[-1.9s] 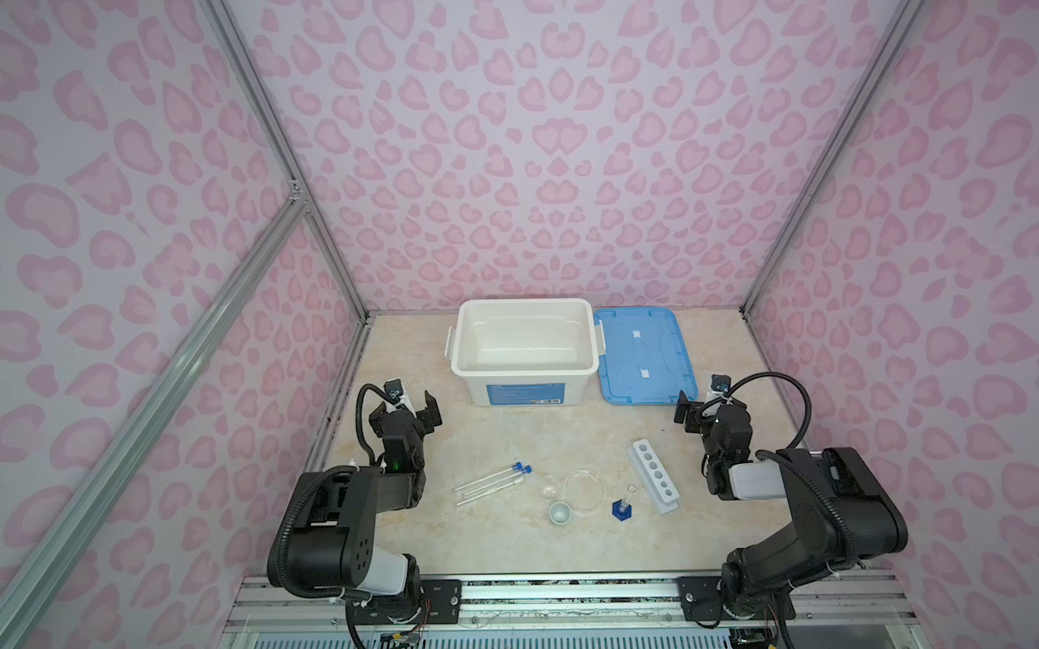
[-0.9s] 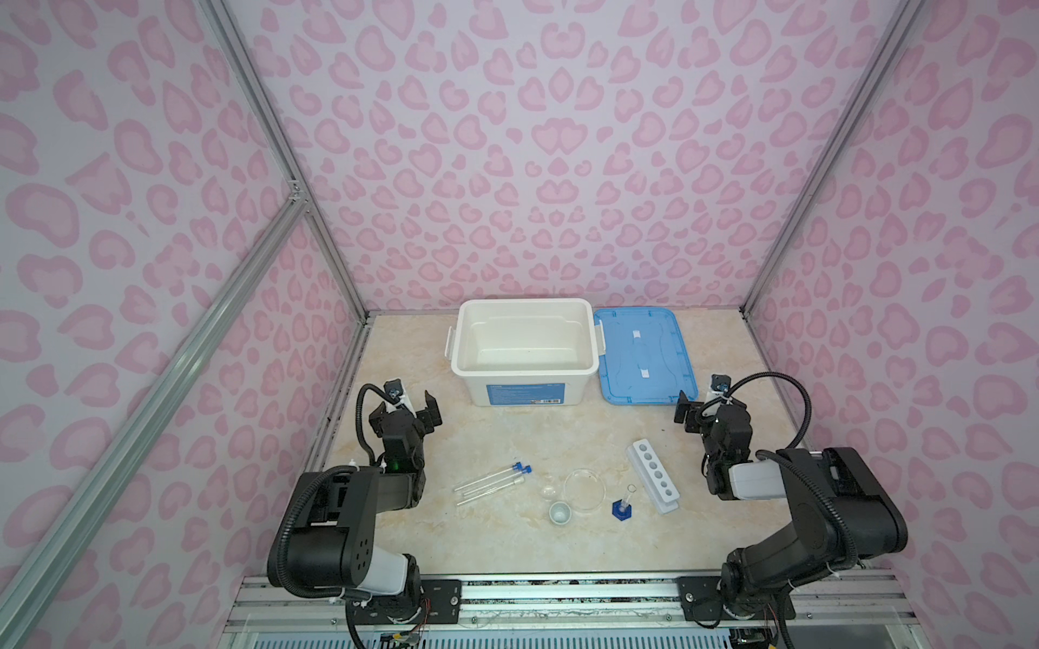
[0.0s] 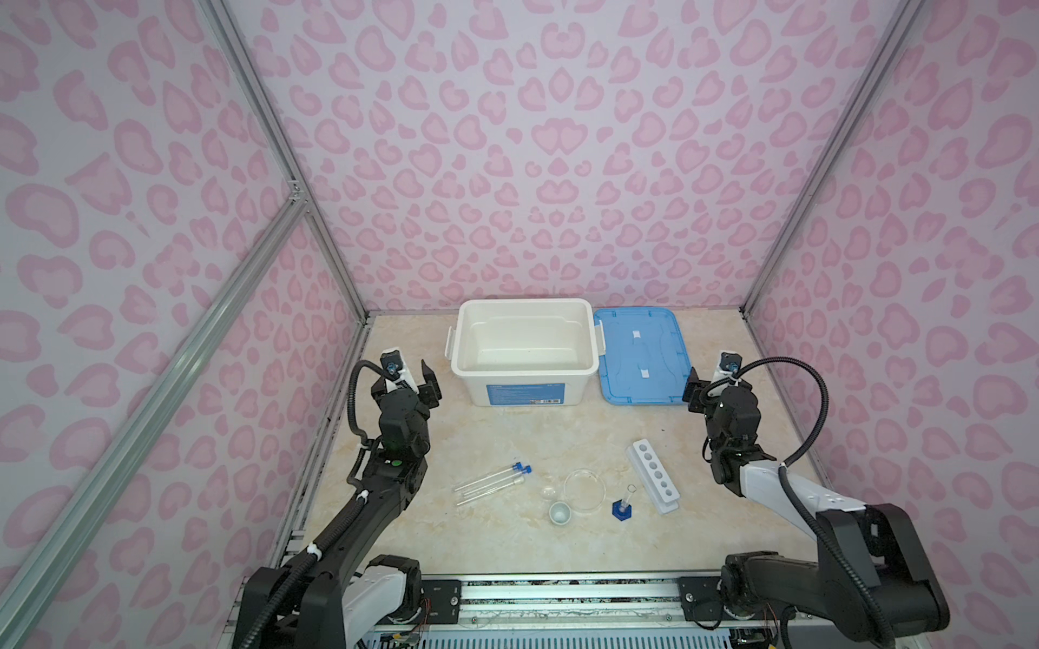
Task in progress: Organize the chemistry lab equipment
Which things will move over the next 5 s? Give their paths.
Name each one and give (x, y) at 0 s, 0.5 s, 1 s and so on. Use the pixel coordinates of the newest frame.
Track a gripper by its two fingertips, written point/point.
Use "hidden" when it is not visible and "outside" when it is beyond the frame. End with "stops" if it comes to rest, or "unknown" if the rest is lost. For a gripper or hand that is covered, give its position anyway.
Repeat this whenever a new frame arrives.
blue-capped test tube: (489, 477) (489, 477) (489, 477) (489, 477) (489, 477) (489, 477) (489, 477) (487, 476) (487, 474) (491, 466) (501, 450)
robot's left gripper: (389, 370)/(423, 362) (443, 393)/(471, 407) (475, 446)/(492, 467) (482, 460)/(493, 477) (487, 462)/(495, 475) (487, 465)/(493, 475) (488, 466)/(494, 475) (488, 469)/(493, 478) (490, 470)/(493, 476) (492, 464)/(495, 469) (502, 436)/(506, 441)
robot's right gripper: (694, 369)/(730, 374) (689, 358)/(725, 361) (672, 369)/(705, 371) (665, 371)/(696, 373) (664, 372)/(694, 373) (662, 372)/(691, 374) (661, 373)/(690, 374) (661, 373)/(690, 375) (662, 372)/(690, 374) (661, 371)/(690, 374) (652, 366)/(680, 366)

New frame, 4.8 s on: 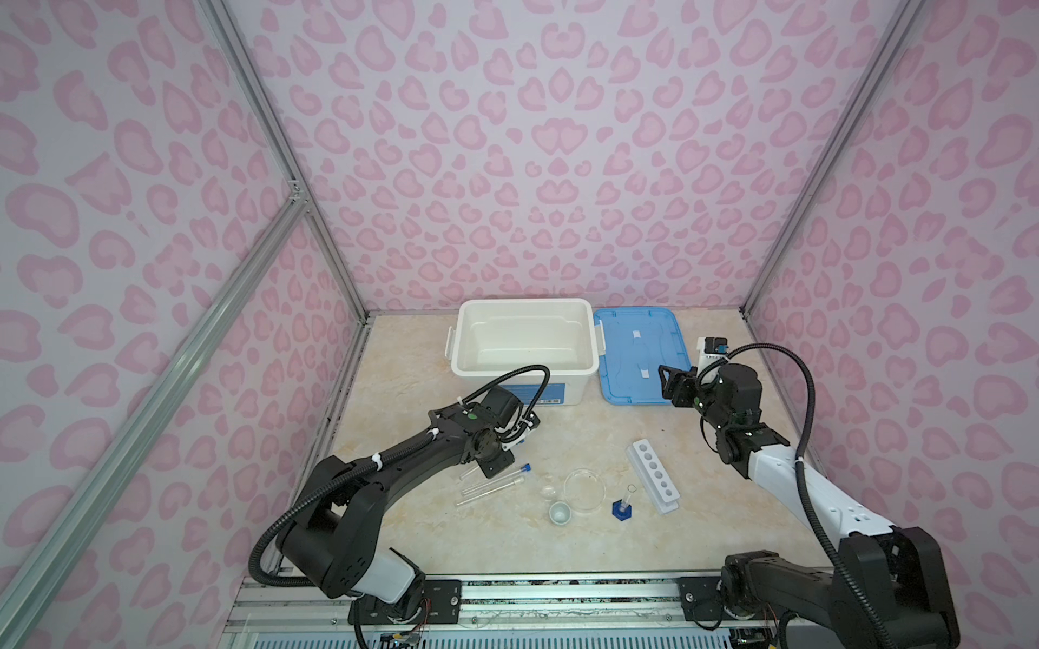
blue-capped test tube: (495, 458) (509, 441) (522, 425) (530, 417) (532, 414) (532, 414) (535, 413) (558, 410) (603, 412) (640, 421) (648, 425)
robot's left gripper: (495, 452)/(499, 458) (514, 418)/(518, 424) (531, 410)/(535, 416) (535, 414)/(539, 420) (535, 415)/(539, 421) (534, 414)/(537, 420) (531, 410)/(539, 423) (524, 401)/(536, 417) (515, 391)/(531, 408) stops
robot's right gripper: (660, 368)/(689, 369) (635, 364)/(659, 359) (583, 402)/(599, 385) (554, 403)/(565, 390) (545, 405)/(552, 395) (544, 404)/(548, 399) (546, 401)/(548, 398) (560, 395)/(563, 393) (616, 395)/(619, 393) (650, 411)/(653, 409) (654, 418)/(658, 416)

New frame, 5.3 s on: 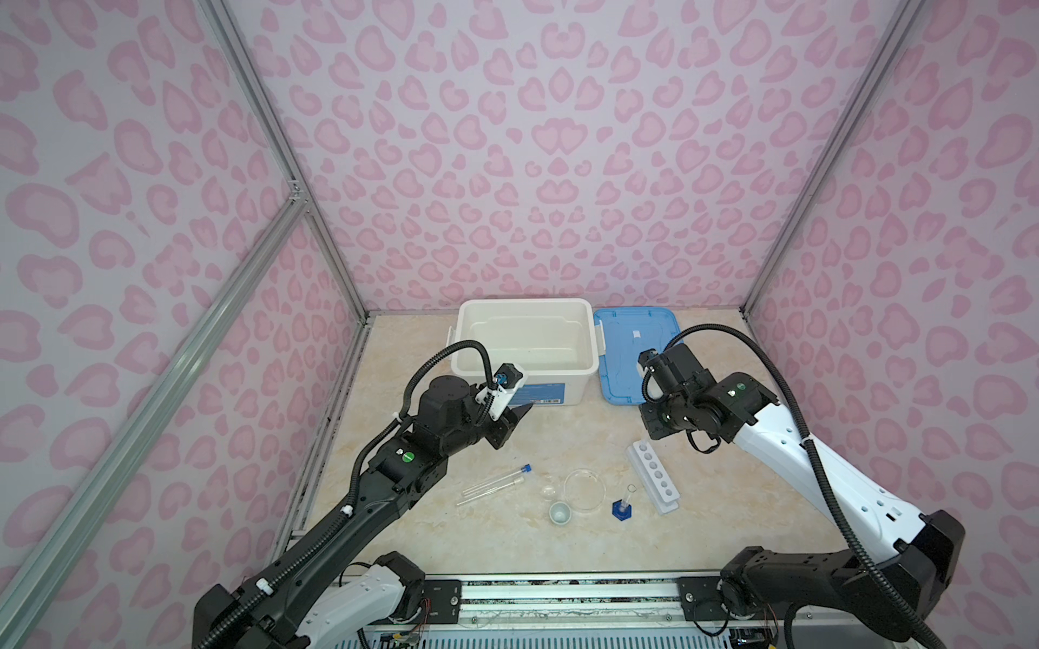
robot's left gripper: (515, 388)/(531, 404) (516, 388)/(531, 404) (516, 389)/(531, 405) (516, 389)/(531, 405) (517, 390)/(532, 406) (514, 390)/(529, 406) (512, 395)/(527, 411) (509, 427)/(522, 444) (495, 443)/(506, 458) (489, 463)/(497, 479) (491, 463)/(499, 478)
robot's right gripper: (651, 416)/(655, 415) (650, 423)/(654, 421) (651, 427)/(655, 426) (650, 425)/(654, 423) (650, 422)/(653, 421) (652, 426)/(658, 424) (650, 428)/(658, 425) (645, 395)/(659, 390) (635, 384)/(648, 379) (632, 377)/(644, 373) (636, 375)/(648, 372)

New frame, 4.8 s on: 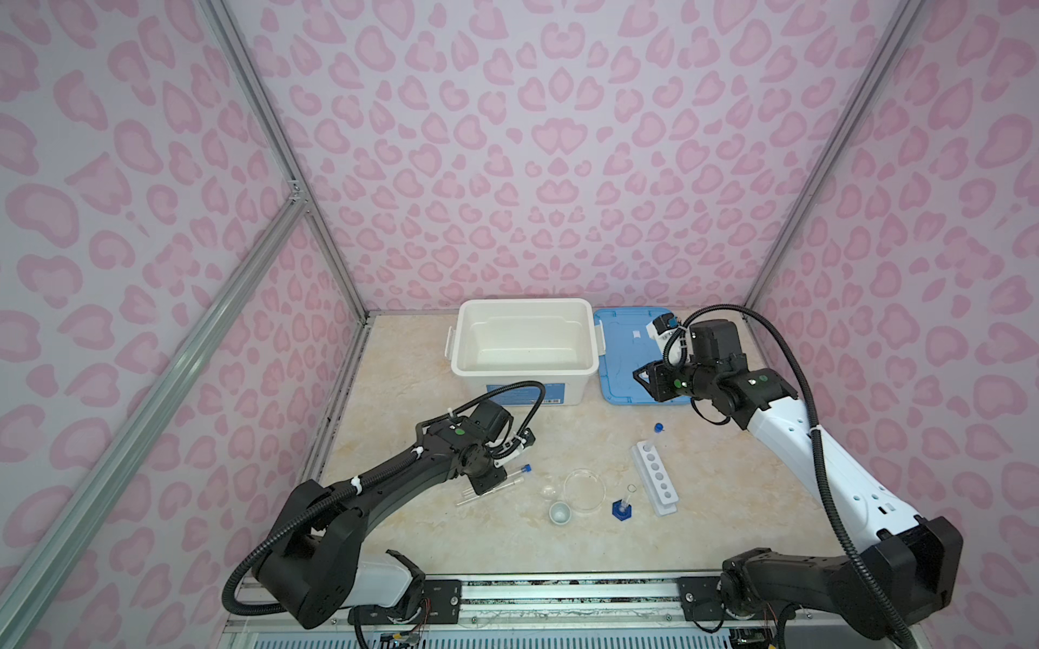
blue-capped test tube: (497, 480) (497, 480) (497, 480) (497, 480) (496, 479) (495, 478) (498, 469) (503, 449) (510, 427) stops
robot's left gripper: (489, 465)/(497, 480) (494, 461)/(501, 475) (497, 464)/(503, 478) (496, 467)/(503, 481) (498, 467)/(505, 480) (500, 471)/(504, 480) (503, 471)/(506, 477) (508, 444)/(512, 450) (518, 416)/(522, 422) stops
robot's right gripper: (634, 375)/(646, 371) (637, 376)/(649, 373) (638, 376)/(649, 373) (638, 375)/(649, 372) (637, 374)/(648, 372) (638, 374)/(649, 372) (640, 374)/(651, 372) (631, 374)/(643, 371) (591, 405)/(603, 395) (553, 404)/(565, 390) (539, 410)/(550, 397)

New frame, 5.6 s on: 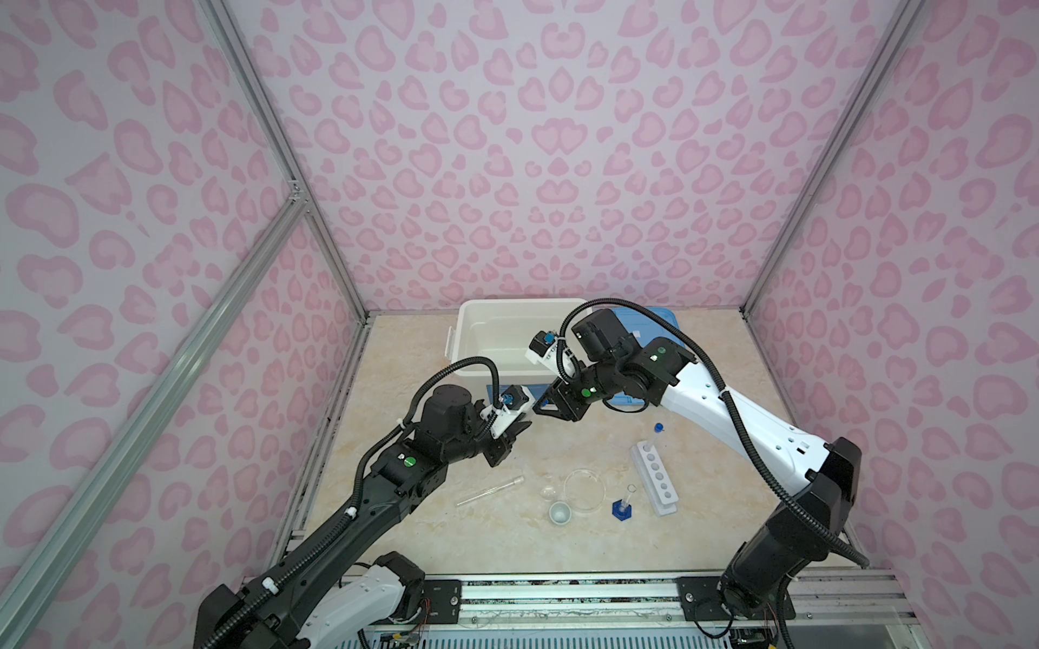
blue-capped test tube: (518, 422) (519, 421) (521, 420) (539, 416) (578, 415) (634, 435) (656, 442) stops
robot's left gripper: (525, 416)/(529, 423) (525, 416)/(529, 423) (524, 416)/(529, 424) (518, 407)/(528, 423) (501, 389)/(516, 404) stops
robot's right gripper: (535, 411)/(542, 402) (532, 413)/(537, 407) (532, 412)/(535, 409) (538, 410)/(541, 406) (583, 406)/(587, 403) (643, 428)/(648, 425) (670, 441)/(676, 439) (667, 431)/(673, 430) (663, 434)/(669, 433) stops

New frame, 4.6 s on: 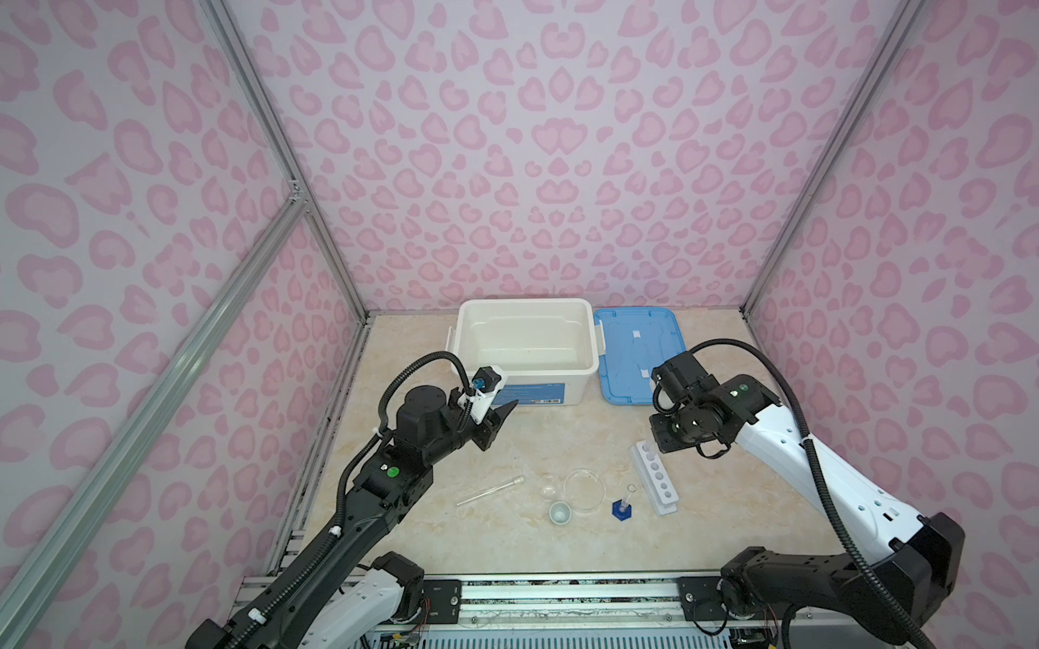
robot's left gripper: (501, 387)/(516, 401) (501, 387)/(516, 401) (501, 388)/(516, 402) (501, 388)/(516, 402) (502, 388)/(517, 403) (502, 389)/(517, 403) (504, 401)/(518, 417) (500, 444)/(510, 461) (479, 479)/(486, 497) (476, 487)/(483, 505) (475, 486)/(482, 503)
robot's right gripper: (662, 437)/(667, 436) (658, 439)/(664, 438) (655, 440)/(662, 438) (653, 441)/(662, 439) (649, 438)/(662, 434) (652, 425)/(665, 421) (643, 389)/(656, 385) (624, 374)/(635, 370) stops

